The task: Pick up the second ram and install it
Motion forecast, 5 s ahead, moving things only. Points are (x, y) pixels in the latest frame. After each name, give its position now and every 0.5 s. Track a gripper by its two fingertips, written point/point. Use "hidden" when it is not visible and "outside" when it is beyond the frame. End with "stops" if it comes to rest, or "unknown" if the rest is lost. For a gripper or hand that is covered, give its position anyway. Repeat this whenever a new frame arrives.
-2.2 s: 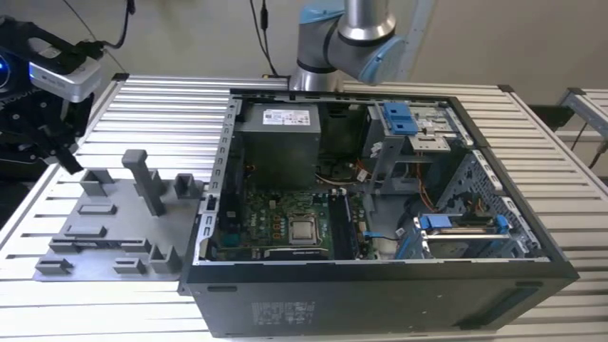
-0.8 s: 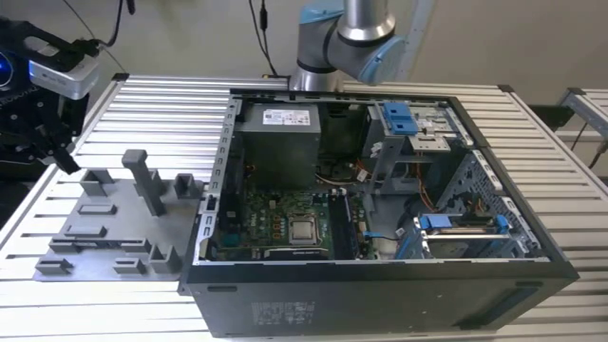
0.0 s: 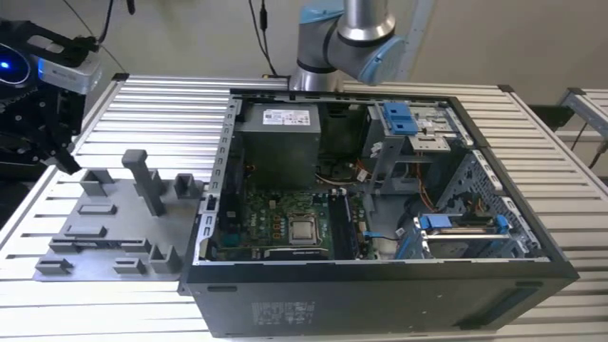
gripper: (71, 170)/(71, 170) (71, 170)/(71, 171) (70, 171)/(70, 171) (69, 172)/(69, 172) (69, 172)/(69, 173) (69, 173)/(69, 173) (69, 173)/(69, 174) (69, 174)/(69, 174) (69, 174)/(69, 174) (74, 168)/(64, 180) (77, 164)/(60, 183)

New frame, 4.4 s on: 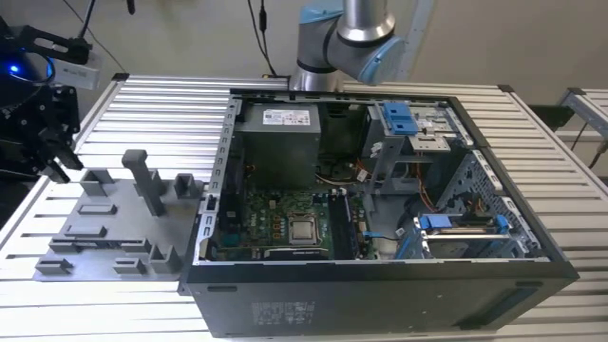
gripper: (73, 170)/(65, 178) (77, 164)/(60, 183) (77, 164)/(60, 183) (77, 164)/(60, 183) (76, 166)/(60, 185) (76, 168)/(60, 187) (77, 169)/(60, 188) stops

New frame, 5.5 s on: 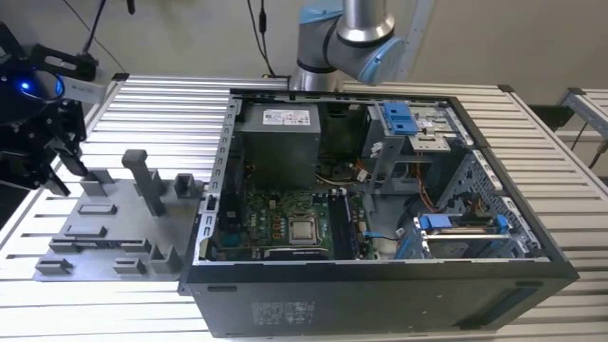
gripper: (80, 174)/(64, 193) (81, 176)/(65, 194) (82, 177)/(66, 196) (83, 179)/(67, 197) (84, 182)/(69, 201) (85, 184)/(71, 203) (86, 186)/(73, 205) stops

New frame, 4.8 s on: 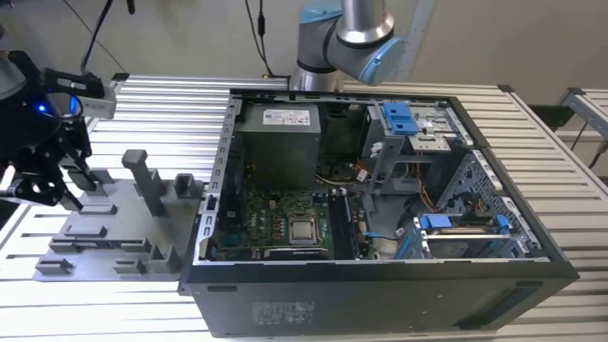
gripper: (88, 189)/(76, 208) (88, 189)/(76, 208) (88, 190)/(77, 209) (89, 190)/(77, 209) (89, 191)/(78, 210) (90, 192)/(79, 211) (91, 194)/(80, 213) (93, 197)/(82, 216) stops

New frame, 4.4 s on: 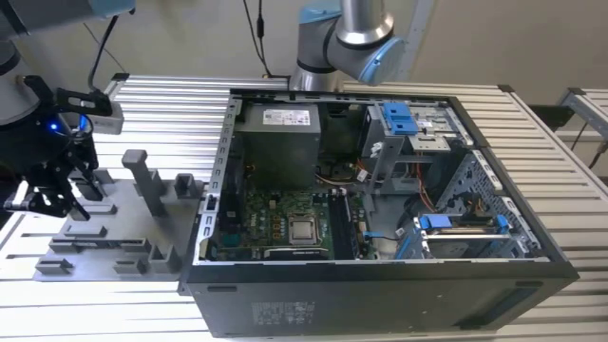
gripper: (94, 199)/(83, 218) (94, 199)/(84, 218) (95, 201)/(84, 219) (96, 203)/(86, 222) (97, 206)/(86, 224) (99, 209)/(89, 228) (100, 211)/(91, 230) stops

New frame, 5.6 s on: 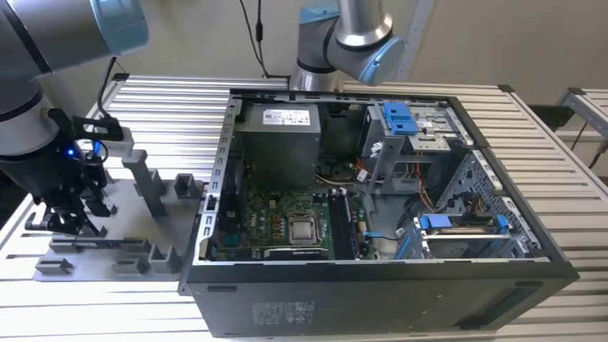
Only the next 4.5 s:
gripper: (102, 215)/(93, 234) (102, 216)/(93, 234) (102, 217)/(93, 235) (102, 217)/(93, 236) (101, 219)/(92, 237) (101, 222)/(92, 240) (99, 224)/(90, 242) (100, 227)/(91, 245) (101, 229)/(93, 247) (101, 231)/(93, 249)

